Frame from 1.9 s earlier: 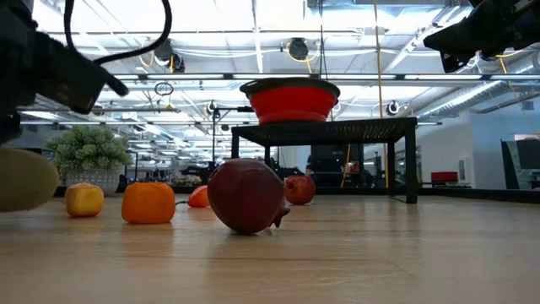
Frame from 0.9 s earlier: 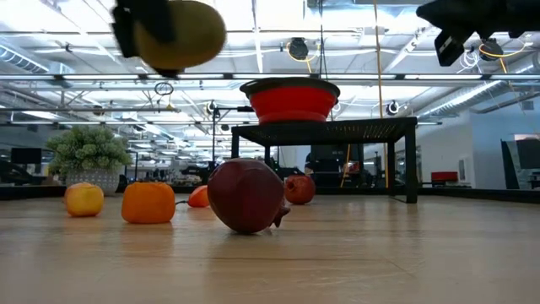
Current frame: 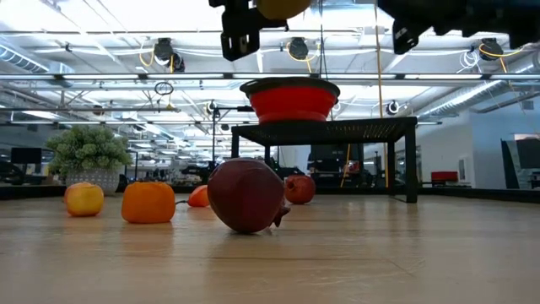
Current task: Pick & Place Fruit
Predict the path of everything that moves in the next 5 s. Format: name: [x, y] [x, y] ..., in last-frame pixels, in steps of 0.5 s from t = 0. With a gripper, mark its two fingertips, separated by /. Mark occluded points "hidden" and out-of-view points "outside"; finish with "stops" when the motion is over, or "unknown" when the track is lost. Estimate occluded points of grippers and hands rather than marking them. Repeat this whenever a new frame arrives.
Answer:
yellow mango: [283, 1] [276, 0] [271, 2] [269, 2] [266, 2] [266, 2] [266, 3] [269, 7] [289, 7] [319, 4] [343, 2]
robot's left gripper: [284, 20]/outside [273, 15]/outside [266, 22]/outside [264, 19]/outside [259, 19]/outside [259, 20]/outside [261, 25]/outside [265, 41]/outside [262, 55]/outside [257, 77]/[263, 23] [262, 98]/[279, 66]
robot's right gripper: [377, 1]/[374, 4] outside outside outside/[267, 5] outside/[254, 17] outside/[257, 14] outside/[258, 13] [276, 3]/[262, 18] [279, 25]/[266, 36] [316, 26]/[302, 36] outside/[342, 8]

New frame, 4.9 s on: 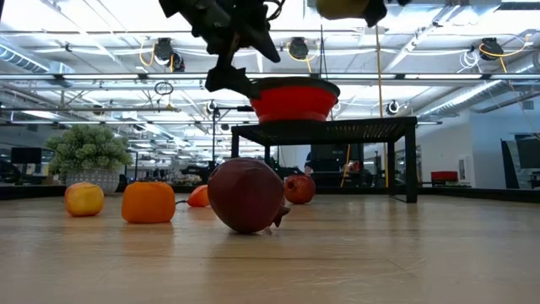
yellow mango: [343, 2] hidden hidden hidden hidden [334, 0] [326, 24] [310, 40] [298, 47] [294, 56] [288, 65]
robot's left gripper: [260, 98]/[277, 62] [271, 89]/[290, 62] [281, 77]/[301, 49] [282, 76]/[302, 47] [285, 72]/[305, 43] [288, 77]/[306, 48] [291, 70]/[306, 40] [266, 42]/[275, 10] [244, 32]/[251, 2] [216, 38]/[221, 6] [175, 45]/[175, 12]
robot's right gripper: outside/[337, 16] outside outside outside outside outside [322, 17]/[326, 37] [305, 29]/[310, 45] [289, 43]/[296, 57] [286, 53]/[293, 66] [285, 56]/[293, 69]

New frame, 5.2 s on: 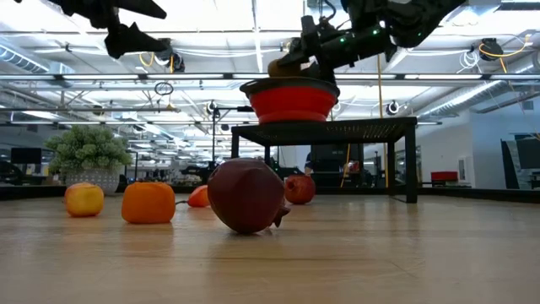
yellow mango: [284, 69] [279, 79] [278, 73] [277, 73] [280, 78] hidden hidden hidden hidden hidden hidden
robot's left gripper: [168, 48]/[167, 16] [165, 54]/[164, 23] [165, 54]/[164, 23] [166, 52]/[166, 19] [167, 50]/[167, 17] [167, 50]/[167, 17] [167, 51]/[167, 18] [167, 51]/[167, 18] [167, 51]/[167, 17] [167, 50]/[167, 16] [176, 34]/outside
robot's right gripper: [279, 62]/[287, 75] [276, 75]/[285, 87] [272, 64]/[281, 77] [274, 68]/[282, 76] [278, 75]/[287, 82] [277, 79]/[286, 86] [278, 80]/[286, 86] [278, 80]/[287, 88] [281, 46]/[285, 52] [299, 16]/[299, 16] [339, 2]/[339, 2]

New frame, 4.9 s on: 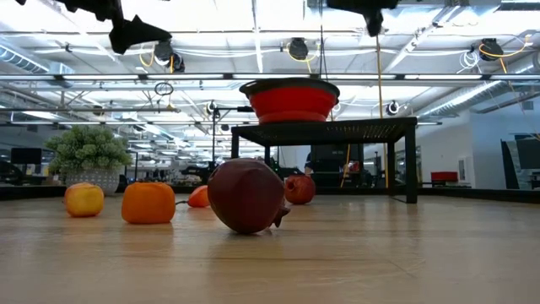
robot's left gripper: [173, 36]/outside [195, 41]/[201, 1] [213, 35]/outside [200, 60]/[233, 24] [196, 94]/[240, 61] [235, 94]/[286, 33] [252, 77]/outside [228, 113]/[309, 51] [239, 124]/[285, 75] [241, 161]/[255, 149] [236, 210]/[248, 228]
robot's right gripper: [329, 2]/[329, 2] outside outside [422, 4]/[422, 4] [424, 13]/[424, 13] [424, 13]/[424, 13] [428, 9]/[428, 9] [433, 5]/[433, 5] stops

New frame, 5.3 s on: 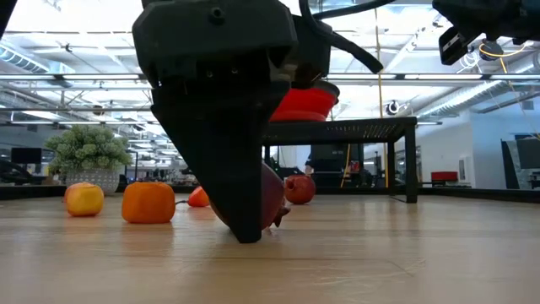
dark red pomegranate: [246, 196] [246, 196] [236, 186] hidden hidden hidden hidden hidden hidden hidden hidden
robot's left gripper: [238, 217]/[251, 238] [249, 217]/[263, 231] [238, 207]/[246, 214] [264, 73]/[277, 54] outside outside outside outside outside outside outside
robot's right gripper: [433, 6]/[433, 6] [433, 6]/[433, 6] [433, 6]/[433, 6] [433, 6]/[433, 6] [433, 6]/[433, 6] [432, 9]/[432, 9] [428, 25]/[428, 25] stops

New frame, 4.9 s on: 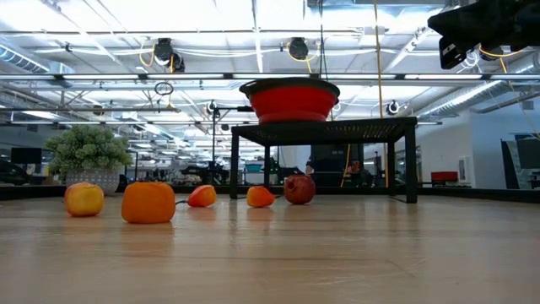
dark red pomegranate: hidden [289, 1] [289, 32] [289, 65] hidden hidden hidden hidden hidden hidden hidden
robot's left gripper: outside [297, 3]/outside [290, 40]/[297, 35] [298, 75]/[304, 71] [292, 83]/[297, 78] [294, 89]/[300, 84] [292, 88]/[299, 82] [263, 26]/[270, 12] [229, 26]/[239, 10] [212, 31]/[230, 16] [118, 66]/[141, 66]

